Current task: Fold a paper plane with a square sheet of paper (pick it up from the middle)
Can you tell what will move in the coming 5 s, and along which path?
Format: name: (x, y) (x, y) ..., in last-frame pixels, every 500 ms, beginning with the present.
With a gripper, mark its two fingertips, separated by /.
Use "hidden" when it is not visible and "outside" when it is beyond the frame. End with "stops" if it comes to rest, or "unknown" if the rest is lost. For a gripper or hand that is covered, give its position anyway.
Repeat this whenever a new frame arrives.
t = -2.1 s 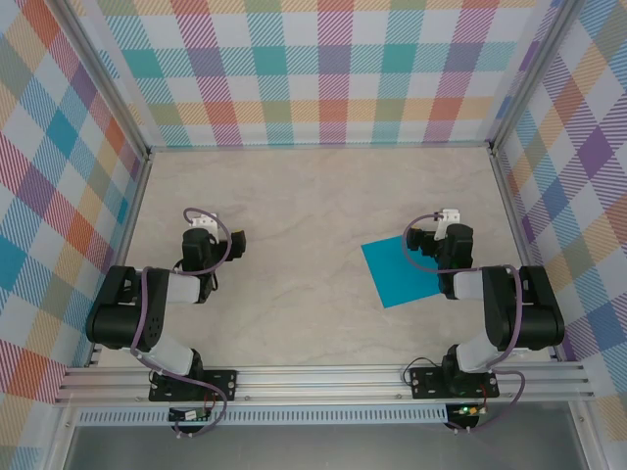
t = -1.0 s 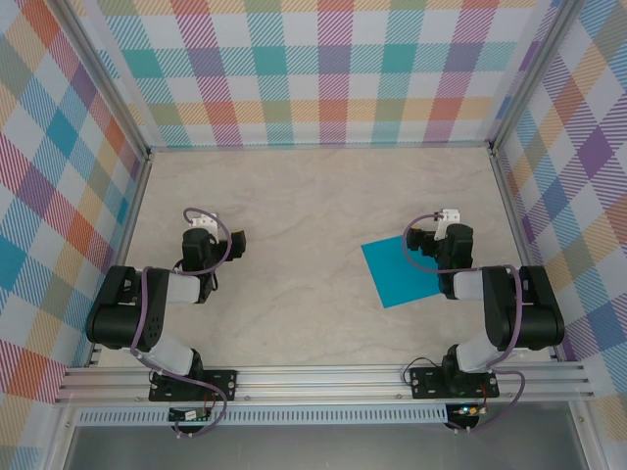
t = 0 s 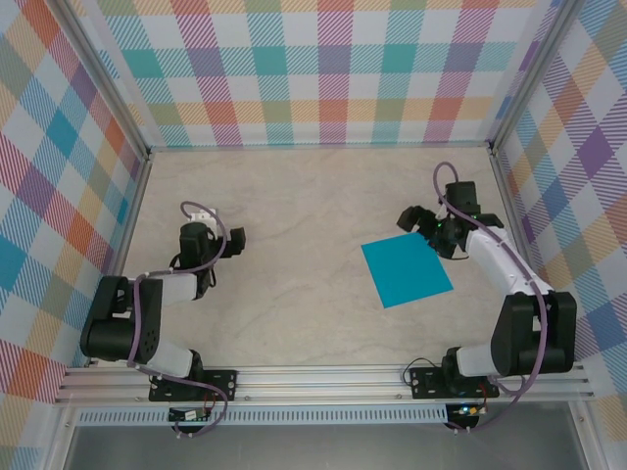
blue square paper sheet: (407, 268) (406, 268) (395, 270) (362, 276) (331, 276) (330, 277) (324, 280) (323, 280) (324, 278) stops
robot's left gripper: (204, 230)/(236, 229) (184, 220)/(217, 211) (201, 256)/(226, 239) (232, 270)/(253, 253) (243, 278)/(269, 264) (233, 272)/(259, 259) (226, 280)/(253, 267) (236, 286)/(262, 273) (246, 288)/(271, 275) stops
robot's right gripper: (402, 224)/(429, 242) (385, 261)/(412, 277) (369, 267)/(393, 283) (329, 274)/(353, 287) (298, 277)/(326, 280) (293, 247)/(321, 251) (279, 269)/(304, 264) (305, 269)/(336, 269) (318, 280)/(348, 278) (316, 267)/(350, 268) (310, 271)/(344, 271)

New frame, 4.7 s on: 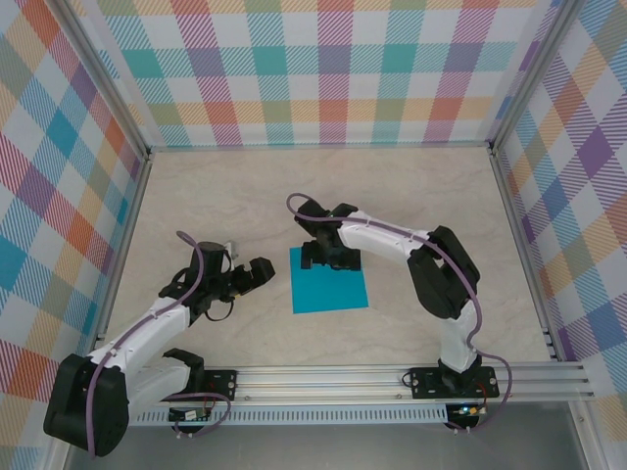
blue square paper sheet: (328, 278) (328, 278) (328, 278) (328, 278) (325, 276) (317, 269) (309, 265) (317, 270) (323, 271) stops
robot's left gripper: (248, 284)/(272, 271) (250, 287)/(274, 273) (250, 285)/(274, 271) (250, 284)/(274, 271) (250, 284)/(274, 271) (247, 283)/(272, 270) (252, 284)/(275, 269) (253, 286)/(273, 268) (250, 290)/(269, 270) (259, 291)/(279, 273) (273, 288)/(289, 274)
robot's right gripper: (313, 265)/(347, 266) (310, 273)/(343, 272) (308, 274)/(341, 273) (309, 274)/(340, 273) (312, 274)/(336, 273) (312, 261)/(322, 262) (305, 250)/(314, 255) (316, 261)/(328, 267) (323, 264)/(338, 271) (327, 268)/(342, 276) (327, 268)/(341, 276)

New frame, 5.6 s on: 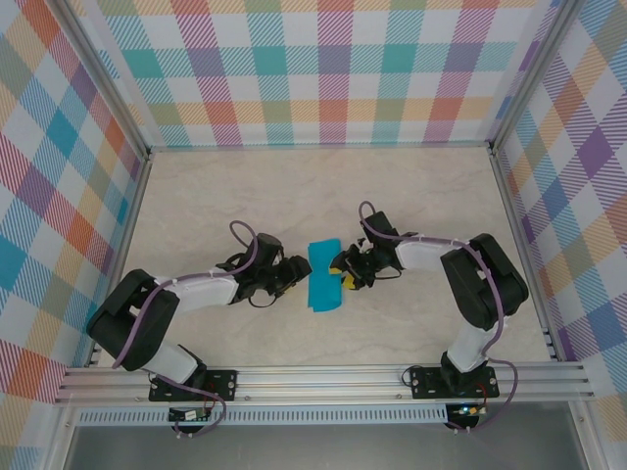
robot's left gripper: (295, 282)/(310, 271) (305, 281)/(315, 274) (305, 283)/(315, 277) (305, 283)/(315, 277) (304, 283)/(315, 276) (304, 284)/(314, 278) (295, 277)/(307, 270) (276, 277)/(289, 268) (274, 279)/(288, 270) stops

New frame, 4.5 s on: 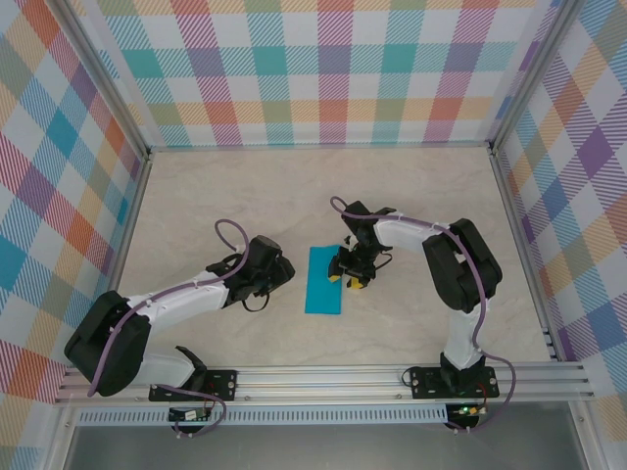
robot's left gripper: (275, 279)/(288, 271) (277, 281)/(291, 273) (280, 281)/(294, 273) (281, 280)/(295, 272) (281, 281)/(295, 272) (282, 280)/(296, 272) (296, 276)/(303, 273) (316, 273)/(316, 273) (313, 278)/(313, 278) stops

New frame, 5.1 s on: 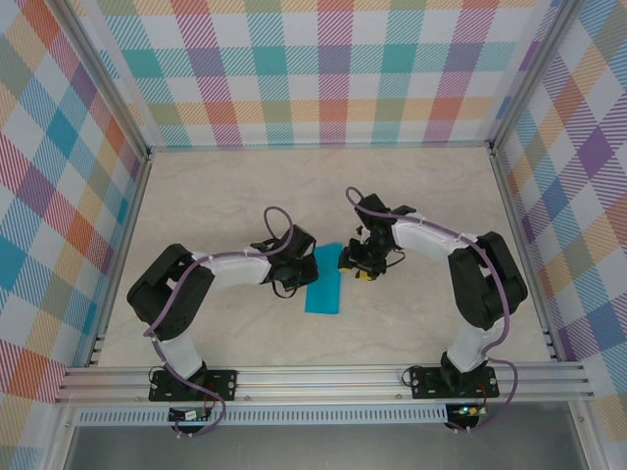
robot's right gripper: (342, 271)/(356, 276) (333, 270)/(333, 270) (334, 277)/(334, 277) (342, 284)/(342, 284) (339, 275)/(339, 275) (340, 289)/(340, 289) (336, 288)/(336, 288) (338, 298)/(338, 298) (336, 306)/(337, 306) (336, 304)/(337, 304) (340, 311)/(340, 311)

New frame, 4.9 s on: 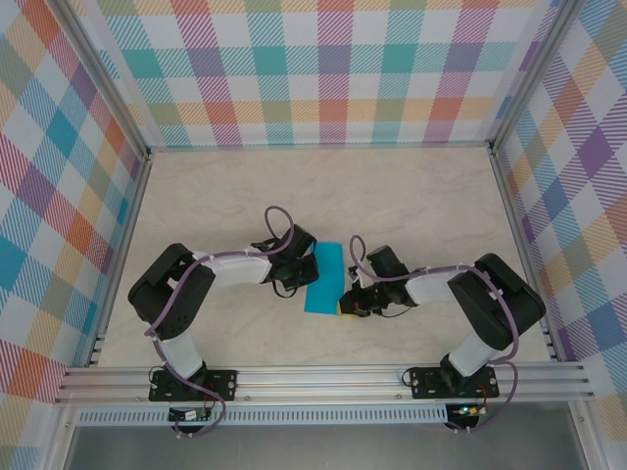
robot's right gripper: (338, 312)/(338, 312) (339, 270)/(339, 270) (335, 271)/(336, 272) (337, 267)/(338, 267) (337, 264)/(338, 264) (339, 258)/(340, 259) (336, 244)/(338, 245) (340, 251)/(341, 252) (343, 247)/(344, 248) (345, 248)/(347, 250) (345, 280)/(346, 281)

